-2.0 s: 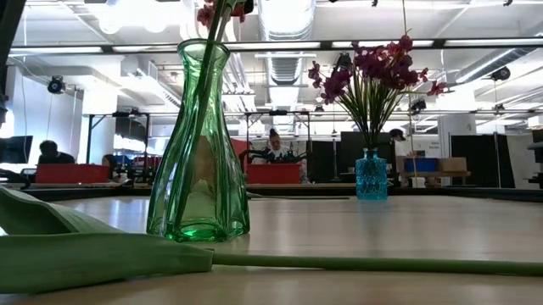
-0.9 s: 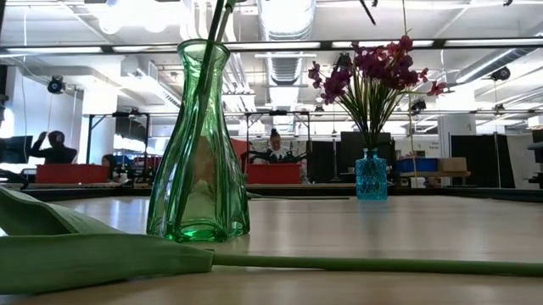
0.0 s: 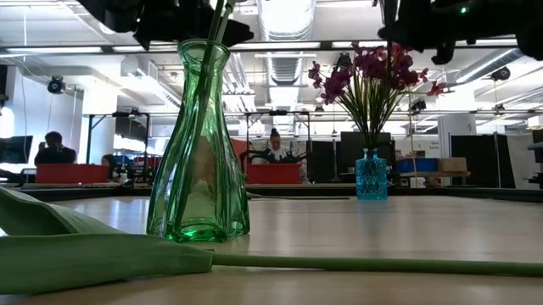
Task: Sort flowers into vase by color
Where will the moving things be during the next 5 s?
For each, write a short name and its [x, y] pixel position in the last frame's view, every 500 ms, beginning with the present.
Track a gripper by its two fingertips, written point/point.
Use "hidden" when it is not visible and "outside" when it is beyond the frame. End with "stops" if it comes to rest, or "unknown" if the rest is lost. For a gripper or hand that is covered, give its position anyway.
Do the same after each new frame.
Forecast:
pink flower sprig: [389, 7] [384, 30] [373, 32] [372, 31] [372, 35] [374, 35] [376, 29] [380, 42] [370, 69] [370, 45] [371, 28]
robot's left gripper: [252, 34]/[249, 29] [255, 49]/[254, 47] [255, 56]/[254, 54] [261, 71]/[259, 71] [272, 90]/[271, 89] [277, 92]/[275, 89] [269, 75]/[267, 70] [251, 29]/[248, 20] [253, 20]/[249, 9] [255, 16]/[249, 5] [258, 25]/[253, 15]
robot's right gripper: [380, 33]/[380, 33] [374, 62]/[374, 62] [364, 58]/[364, 58] [367, 53]/[367, 53] [368, 63]/[369, 63] [372, 64]/[372, 64] [376, 61]/[376, 61] [382, 48]/[382, 48] [382, 106]/[382, 106] [377, 79]/[378, 79] [376, 53]/[376, 53]

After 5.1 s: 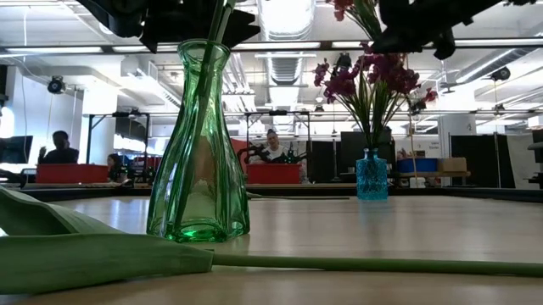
pink flower sprig: [372, 25] [374, 19] [368, 34] [362, 48] [359, 45] stops
robot's left gripper: [260, 28]/[255, 19] [261, 30]/[256, 22] [261, 40]/[258, 33] [264, 55]/[261, 50] [277, 89]/[276, 83] [299, 89]/[298, 84] [308, 86]/[311, 81] [324, 108]/[328, 102] [333, 127]/[338, 123] [349, 148]/[356, 145] [357, 151]/[364, 148]
robot's right gripper: [373, 51]/[373, 51] [366, 47]/[366, 47] [363, 62]/[364, 62] [362, 71]/[363, 71] [361, 67]/[362, 67] [362, 71]/[362, 71] stops

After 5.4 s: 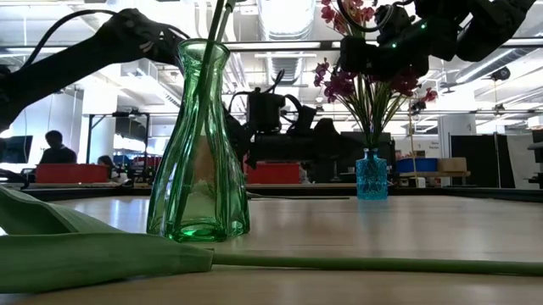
robot's left gripper: [355, 152]/[365, 144] [360, 152]/[375, 140] [364, 156]/[380, 146] [364, 153]/[380, 144] [367, 142]/[383, 135] [366, 151]/[384, 144] [367, 152]/[382, 147] [369, 155]/[382, 151] [370, 154]/[380, 152] [372, 154]/[378, 153] [371, 153]/[382, 149]

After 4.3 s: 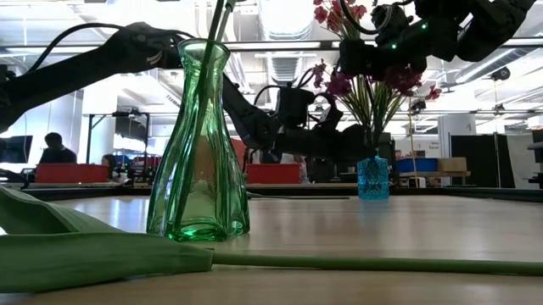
pink flower sprig: [356, 47] [356, 46] [356, 46] [356, 45] [355, 44] [357, 43] [364, 48] [366, 55] [364, 61] [356, 67] [368, 58]
robot's left gripper: [371, 154]/[379, 153] [372, 155]/[380, 153] [370, 148]/[382, 145] [372, 146]/[384, 143] [381, 150]/[394, 147] [383, 151]/[391, 150] stops
robot's right gripper: [357, 71]/[357, 71] [358, 70]/[358, 70] [358, 70]/[358, 70] [358, 70]/[358, 70] [358, 68]/[358, 68] [357, 67]/[357, 67] [366, 71]/[366, 71] [367, 75]/[367, 75] [365, 84]/[366, 84] [358, 84]/[358, 84] [364, 80]/[365, 80]

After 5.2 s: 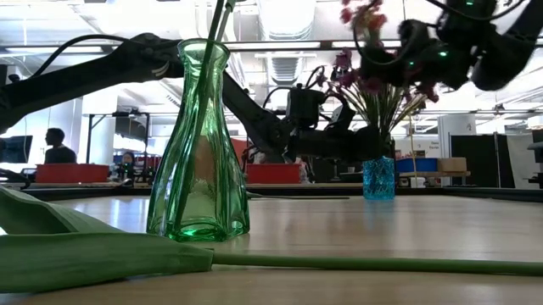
pink flower sprig: [373, 53] [381, 52] [366, 56] [358, 69] [370, 49] [383, 36] [383, 29] [379, 19] [374, 14] [372, 11] [370, 5]
robot's left gripper: [385, 153]/[392, 152] [385, 153]/[392, 152] [386, 153]/[392, 152] [386, 153]/[392, 152] [385, 153]/[393, 151] [382, 151]/[395, 147] [379, 146]/[392, 141] [370, 148]/[381, 143] [353, 158]/[364, 154] [336, 153]/[345, 148] [305, 116]/[313, 110]
robot's right gripper: [371, 73]/[371, 73] [379, 73]/[379, 73] [365, 75]/[365, 75] [359, 86]/[359, 86] [369, 65]/[369, 65] [379, 50]/[379, 50] [379, 46]/[379, 46] [376, 33]/[376, 33] [367, 25]/[367, 25] [367, 24]/[367, 24] [360, 7]/[360, 7]

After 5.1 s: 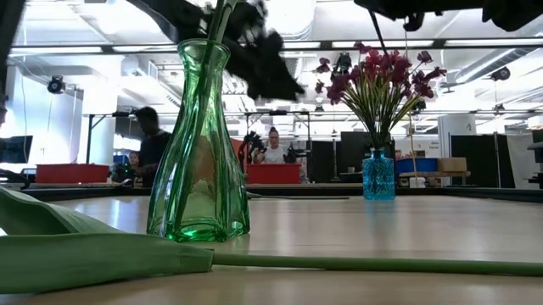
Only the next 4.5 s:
pink flower sprig: [369, 4] [367, 2] [352, 2] [349, 2] [346, 3] [346, 3] [359, 3] [371, 4] [386, 10] [397, 17]
robot's left gripper: [299, 103]/[306, 96] outside outside outside outside outside outside [348, 12]/outside [347, 30]/[347, 17] [349, 89]/[358, 85]
robot's right gripper: [357, 2]/[357, 2] outside outside outside outside outside outside outside [391, 60]/[391, 60] [397, 62]/[397, 62]

